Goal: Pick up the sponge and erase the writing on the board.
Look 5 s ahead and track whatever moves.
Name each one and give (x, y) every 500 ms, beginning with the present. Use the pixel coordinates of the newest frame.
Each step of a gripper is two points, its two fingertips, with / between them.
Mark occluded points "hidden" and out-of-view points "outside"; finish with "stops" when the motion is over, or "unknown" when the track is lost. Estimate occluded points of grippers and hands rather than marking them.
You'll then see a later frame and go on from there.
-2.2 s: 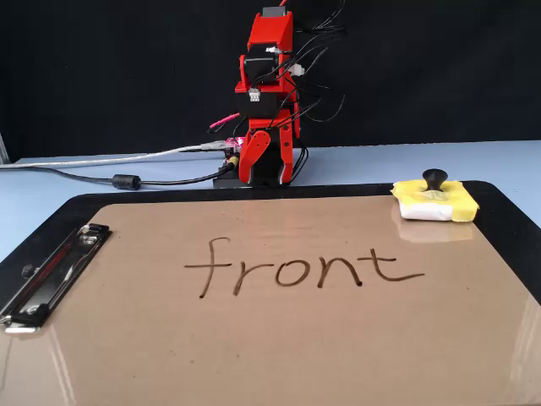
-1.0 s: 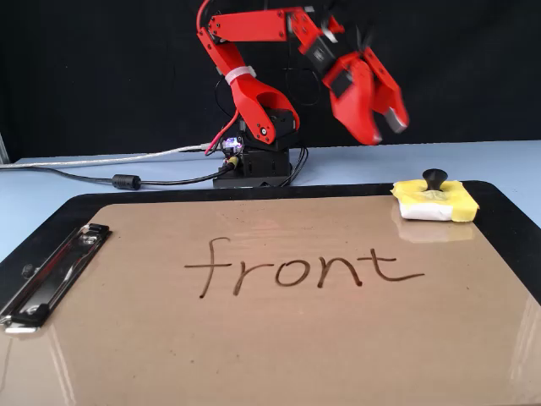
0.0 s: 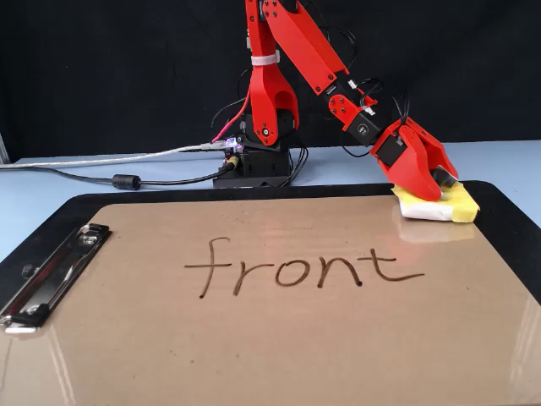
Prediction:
yellow sponge with black knob: (436, 200) (413, 195) (335, 187) (233, 190) (205, 227) (181, 259) (190, 259) (231, 217) (247, 223) (260, 234) (255, 257)
red robot gripper: (436, 200)/(454, 182) (413, 191)/(433, 177) (329, 183)/(353, 176) (217, 188)/(244, 190) (188, 222)/(213, 226) (161, 254)/(189, 258) (171, 253)/(199, 257) (214, 212)/(237, 215) (229, 221)/(253, 221) (241, 233)/(267, 231) (236, 255)/(263, 254)

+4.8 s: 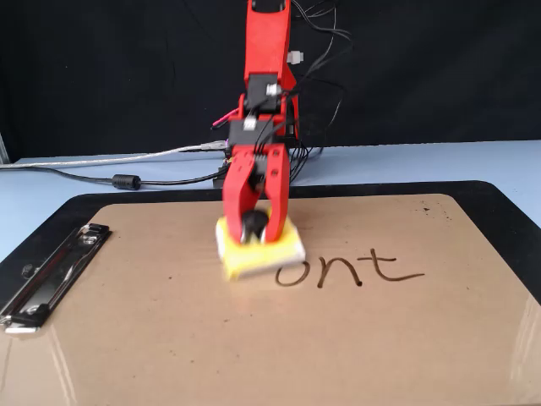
yellow sponge with black knob: (260, 244) (249, 275) (264, 278) (279, 248) (289, 230) (306, 257) (309, 229) (331, 236) (361, 270) (351, 263) (342, 256)
red robot gripper: (241, 242)/(267, 241) (229, 274)/(256, 273) (245, 277)/(274, 276) (263, 247)/(289, 246) (274, 230)/(299, 228) (291, 255)/(318, 251) (298, 230)/(322, 227) (319, 236)/(346, 230) (353, 271)/(380, 264) (343, 263)/(369, 257) (332, 254)/(358, 250)

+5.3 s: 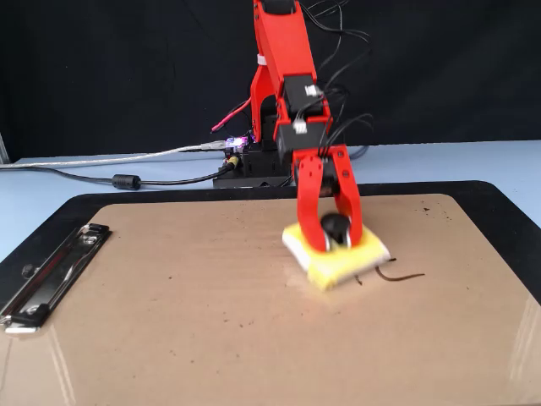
yellow sponge with black knob: (336, 251) (392, 269) (372, 229) (384, 245) (355, 235) (347, 282) (385, 273) (400, 242) (379, 225) (403, 209) (434, 199)
red robot gripper: (325, 250)/(352, 245) (387, 270)/(413, 261) (367, 230)/(391, 221) (380, 246)/(404, 237) (348, 236)/(373, 228) (336, 282)/(364, 277) (382, 271)/(409, 262) (400, 241)/(424, 230) (378, 225)/(401, 215) (406, 209)/(426, 197) (433, 192)/(452, 177)

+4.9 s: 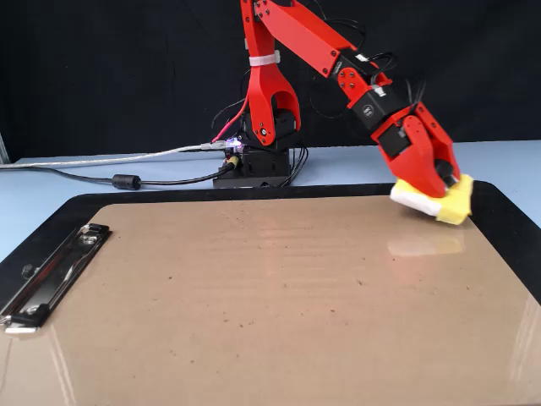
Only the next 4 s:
yellow sponge with black knob: (432, 196) (441, 211) stops
red robot gripper: (440, 196)/(456, 181) (406, 177)/(434, 161) (348, 177)/(380, 167) (290, 177)/(326, 174) (244, 177)/(283, 179) stops

